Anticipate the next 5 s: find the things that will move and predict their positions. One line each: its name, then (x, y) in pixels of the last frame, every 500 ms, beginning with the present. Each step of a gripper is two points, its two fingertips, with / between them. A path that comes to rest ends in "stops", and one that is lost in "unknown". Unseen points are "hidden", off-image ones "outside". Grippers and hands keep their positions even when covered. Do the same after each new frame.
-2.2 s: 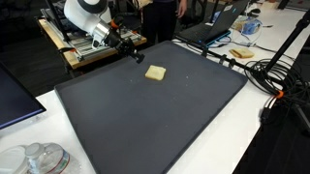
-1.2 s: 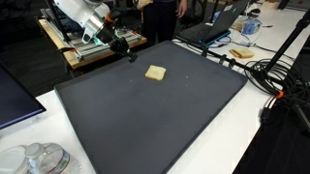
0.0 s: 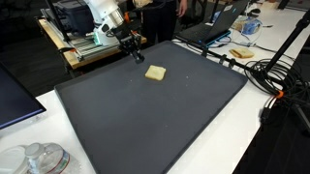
gripper: (137, 58)/(140, 57) (136, 59)/(139, 58) (137, 59)/(141, 58) (143, 59)/(146, 57) (152, 56)/(155, 55) (153, 57)/(155, 55) (148, 56)/(151, 56) (157, 46)/(160, 46) (160, 44)/(163, 45) (164, 52)/(167, 52) (160, 63)/(164, 63)

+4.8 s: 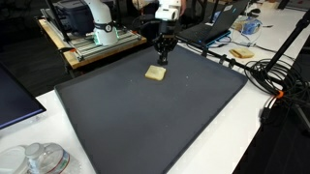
gripper: (162, 59)/(165, 59) (159, 67)/(162, 66) (158, 70)/(161, 70) (158, 72)/(162, 71) (157, 74)/(160, 73) (158, 75)/(161, 74) stops

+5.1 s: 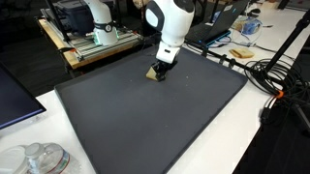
slice of white bread: (156, 73) (157, 73) (157, 73) (157, 73) (158, 73) (158, 74) (157, 74) (155, 76) (155, 76) (153, 75) (150, 73)

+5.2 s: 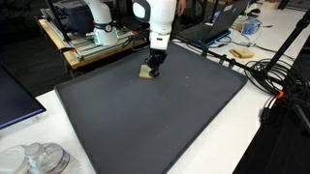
gripper: (153, 72)/(156, 71) (153, 65)/(156, 64) (153, 58)/(157, 58) (160, 57)/(164, 58) (168, 59)/(171, 62) (168, 60)/(171, 62) (166, 53)/(169, 56) stops

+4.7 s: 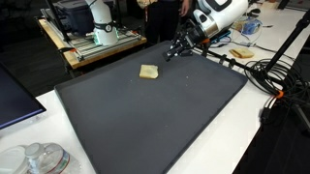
gripper: (168, 53)/(170, 57) (166, 57)/(168, 61) (155, 62)/(158, 65) (147, 68)/(151, 71) (144, 72)/(148, 74) (144, 67)/(149, 67) (147, 65)/(151, 65) (155, 63)/(159, 62) (161, 70)/(165, 68) (161, 77)/(164, 75) (160, 80)/(162, 77)

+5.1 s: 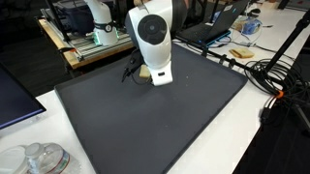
gripper: (159, 81)/(161, 78) (158, 83)/(160, 79) (158, 83)/(159, 80) (157, 83)/(158, 79) (156, 82)/(157, 79) (154, 79)/(155, 76) (152, 77)/(153, 74) (150, 77)/(152, 73) (147, 74)/(149, 71) (135, 69)/(139, 66) (132, 57)/(136, 56)

